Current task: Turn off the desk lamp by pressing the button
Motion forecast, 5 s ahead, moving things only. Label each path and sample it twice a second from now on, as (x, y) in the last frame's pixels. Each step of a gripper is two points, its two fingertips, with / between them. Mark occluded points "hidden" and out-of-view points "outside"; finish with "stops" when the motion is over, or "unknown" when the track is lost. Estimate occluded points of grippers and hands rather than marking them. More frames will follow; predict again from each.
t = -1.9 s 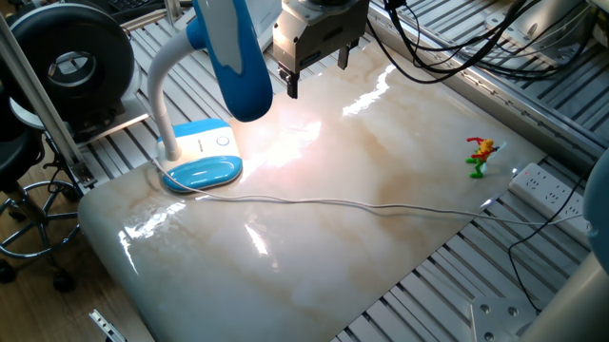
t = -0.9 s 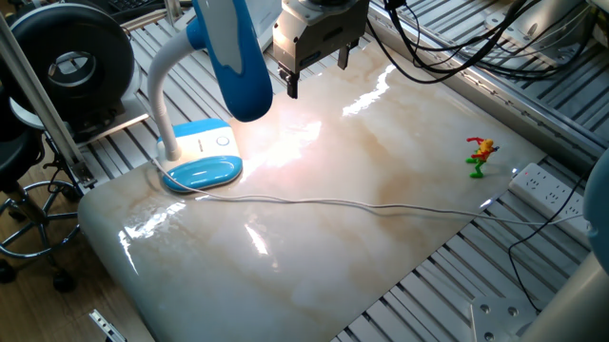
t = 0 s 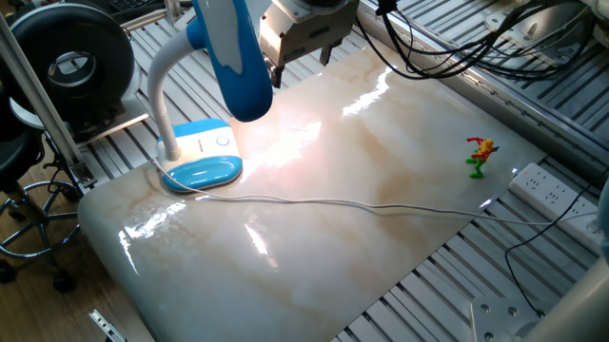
gripper: (290, 77)/(310, 68) (291, 76)/(308, 63) (296, 75)/(308, 59) (298, 76)/(309, 60) (295, 77)/(309, 64) (291, 77)/(307, 66) (286, 75)/(303, 66) (276, 71)/(294, 63) (282, 77)/(300, 69) stops

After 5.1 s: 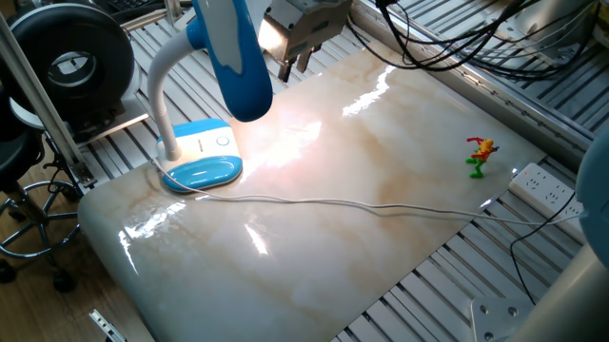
gripper: (281, 78)/(299, 70) (290, 74)/(306, 64) (290, 72)/(307, 62) (291, 77)/(307, 66) (284, 85)/(298, 74) (274, 96)/(288, 84) (272, 105)/(285, 92) (272, 110)/(282, 97) (268, 118)/(278, 104) (266, 119)/(276, 105) (262, 118)/(273, 104)

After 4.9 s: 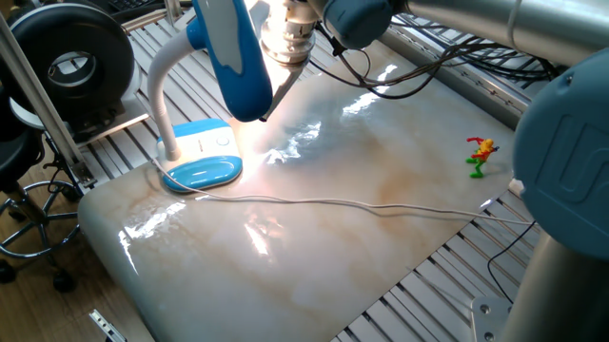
gripper: (262, 118)/(273, 104) (262, 122)/(272, 108) (259, 121)/(271, 108) (259, 122)/(270, 109) (254, 125)/(265, 112) (244, 124)/(255, 112) (235, 123)/(247, 110) (229, 127)/(241, 115) (231, 133)/(242, 121) (224, 135)/(235, 123) (223, 136)/(234, 123)

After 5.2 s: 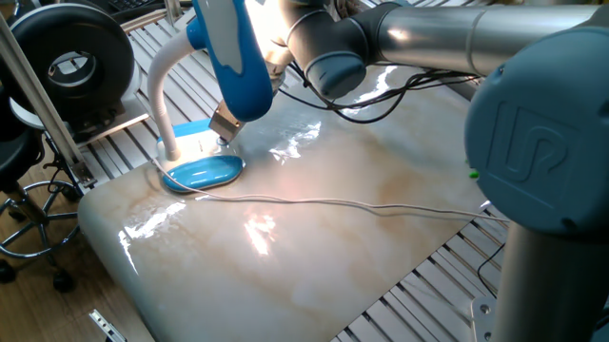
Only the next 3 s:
gripper: (222, 136)/(234, 124) (221, 139)/(233, 126) (228, 136)/(238, 123) (245, 123)/(255, 110) (262, 121)/(277, 110) (269, 120)/(287, 111) (271, 118)/(290, 111)

